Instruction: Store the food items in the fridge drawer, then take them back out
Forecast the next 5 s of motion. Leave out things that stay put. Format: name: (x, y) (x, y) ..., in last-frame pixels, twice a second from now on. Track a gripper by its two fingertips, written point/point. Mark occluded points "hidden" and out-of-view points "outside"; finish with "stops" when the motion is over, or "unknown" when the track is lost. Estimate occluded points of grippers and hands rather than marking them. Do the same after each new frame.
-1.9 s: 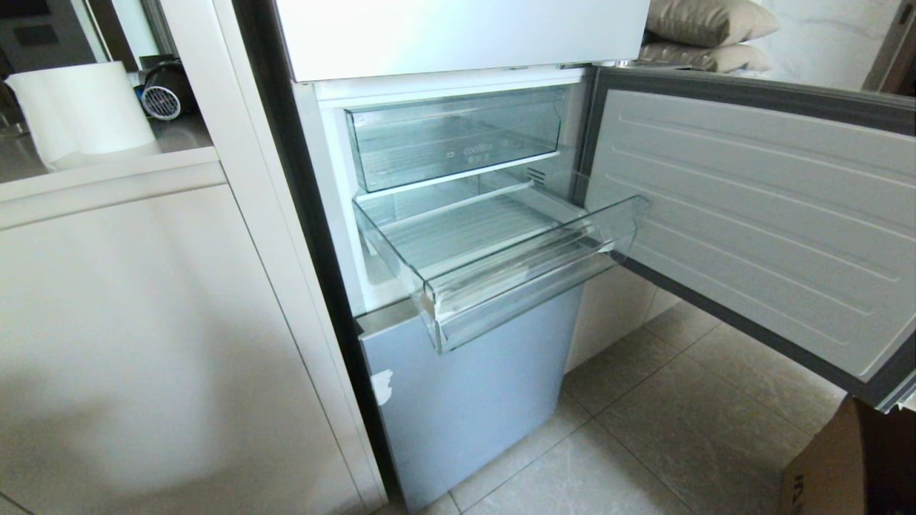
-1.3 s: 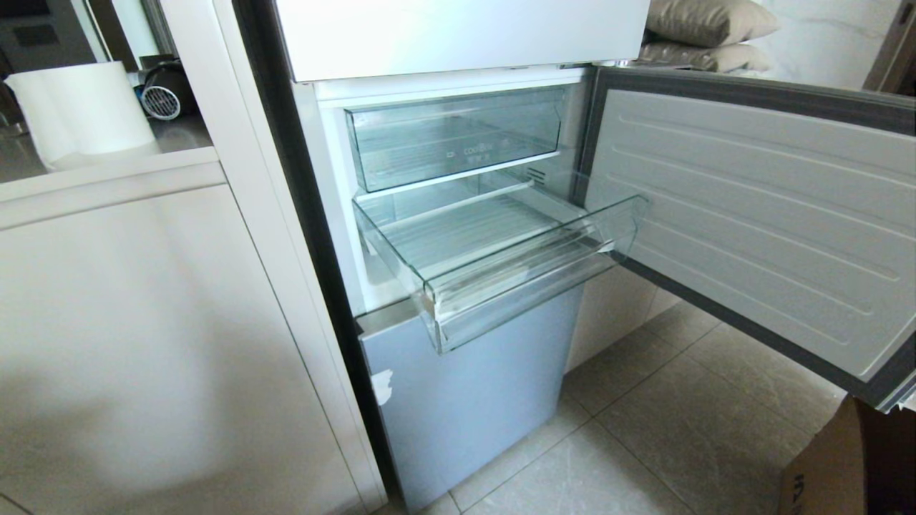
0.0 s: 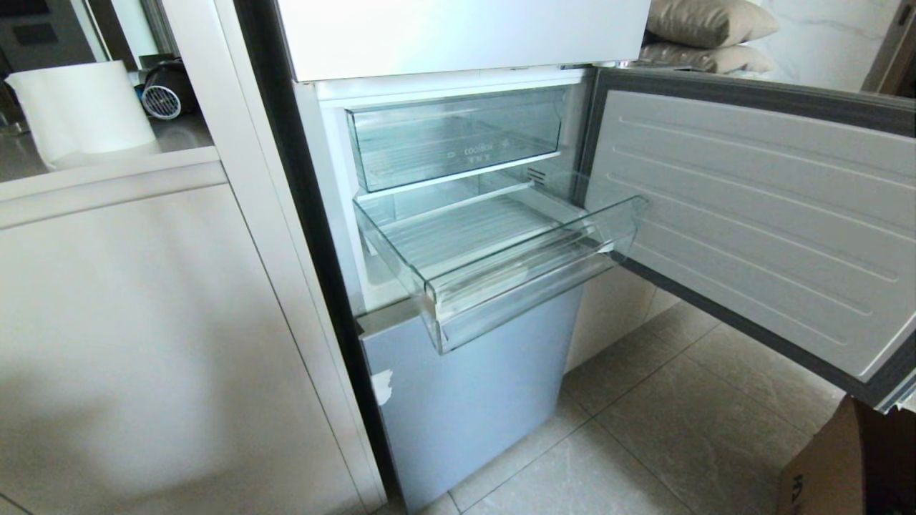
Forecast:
orange fruit: hidden hidden hidden hidden hidden hidden (901, 311) (797, 222) (741, 216) (737, 247) (731, 269)
clear plastic fridge drawer: (494, 250) (494, 250) (549, 256) (633, 263) (705, 271) (748, 278) (784, 285) stops
fridge door with grey seal: (759, 222) (759, 222) (790, 223) (837, 224) (876, 228) (892, 239) (906, 249) stops
robot's right gripper: outside outside outside outside outside outside (875, 287)/outside (749, 195)/(806, 203) (708, 203)/(754, 210) (705, 227)/(755, 235) (711, 216)/(768, 226)

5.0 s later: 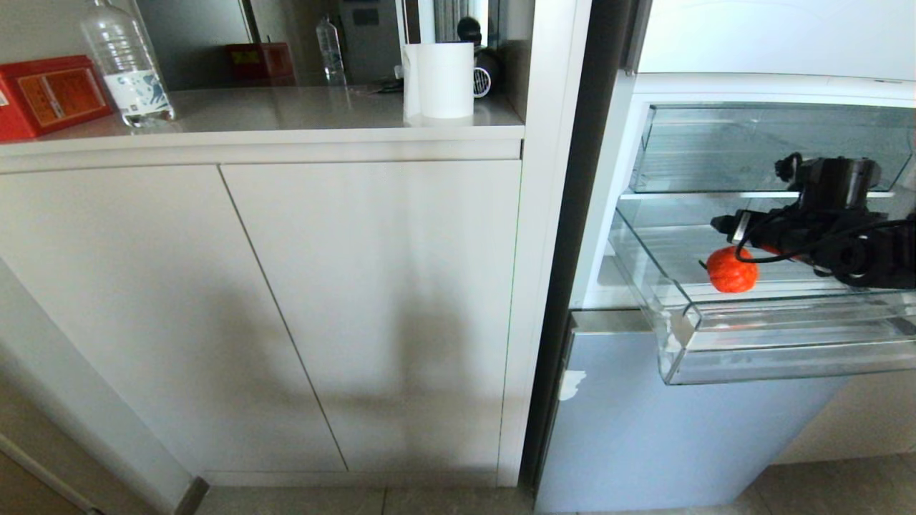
orange fruit: (731, 269) (698, 273) (697, 286) (693, 286) (700, 286) (686, 283) (575, 265) (453, 259) (360, 270) (348, 272) (348, 272)
clear plastic fridge drawer: (784, 285) (784, 285) (784, 285) (784, 285) (784, 285) (769, 281) (641, 262) (496, 252) (393, 257) (379, 257) (379, 257)
fridge door with grey seal: (906, 249) (906, 249) (906, 249) (906, 249) (906, 249) (900, 249) (840, 226) (757, 222) (678, 205) (667, 203) (667, 203)
robot's right gripper: (711, 216)/(768, 226) (836, 160)/(855, 163) outside outside outside outside outside outside outside outside outside

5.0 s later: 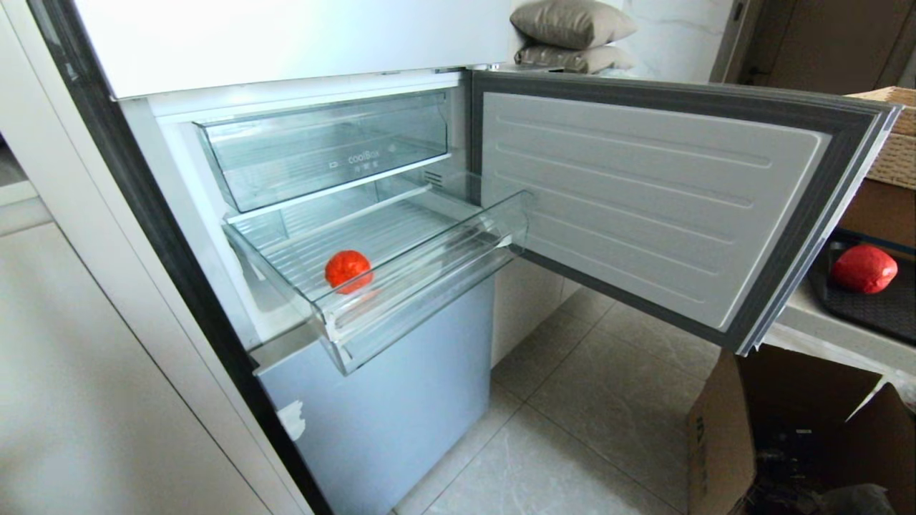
robot's right gripper: outside outside outside (885, 242)/outside (836, 240)/(898, 250) (819, 255)/(877, 264) (828, 255)/(872, 263) (912, 232)/outside outside outside outside

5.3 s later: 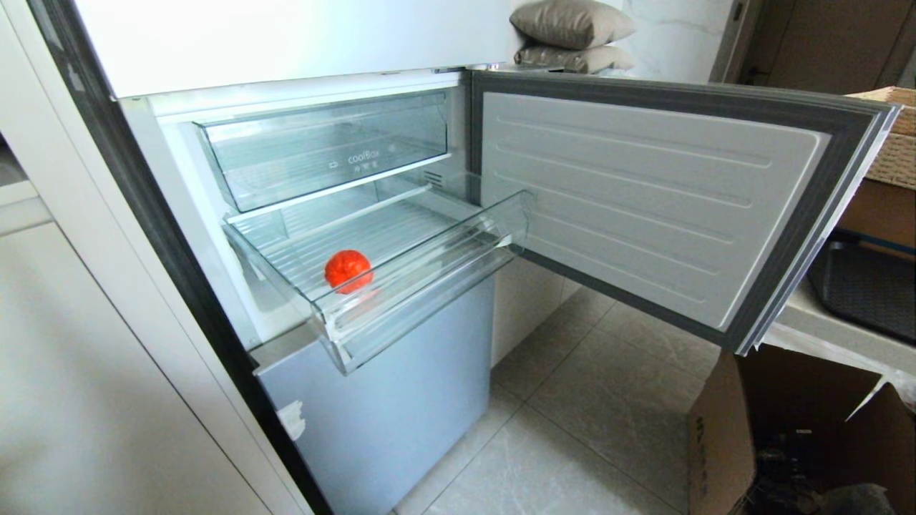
orange fruit: (348, 272) (359, 270) (414, 265) (524, 262) (607, 269) stops
red apple: hidden hidden hidden hidden hidden (897, 413) (811, 234) (721, 212) (691, 276) (638, 293) (613, 298)
clear plastic fridge drawer: (379, 257) (394, 256) (455, 254) (581, 256) (681, 267) stops
fridge door with grey seal: (667, 203) (681, 206) (727, 214) (809, 226) (860, 225) stops
robot's right gripper: outside outside outside outside outside (872, 388)/outside (746, 226)/(802, 230) (680, 200)/(727, 203) (666, 198)/(718, 203) (724, 193)/(757, 197) (759, 297)/(760, 297)

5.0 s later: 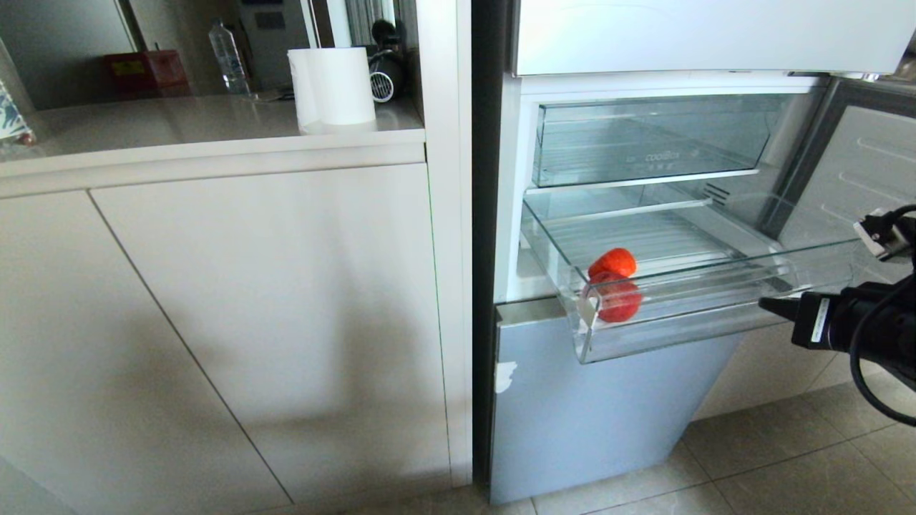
orange fruit: (613, 269) (619, 273) (603, 255) (589, 238) (583, 231) (579, 227) (575, 222) (569, 215) stops
red apple: (613, 298) (601, 296) (585, 270) (571, 251) (565, 244) (561, 239) (557, 234) (550, 228) stops
clear plastic fridge drawer: (681, 267) (680, 266) (666, 249) (654, 236) (648, 230) (645, 227) (642, 224) (636, 220) stops
robot's right gripper: (759, 297)/(760, 297) (716, 307)/(717, 307) (679, 294)/(680, 294) (658, 256)/(659, 256) (639, 226)/(640, 227) (642, 254)/(643, 255) (637, 249)/(638, 249) (619, 234)/(619, 234) (631, 248)/(632, 249) (711, 233)/(712, 234) outside

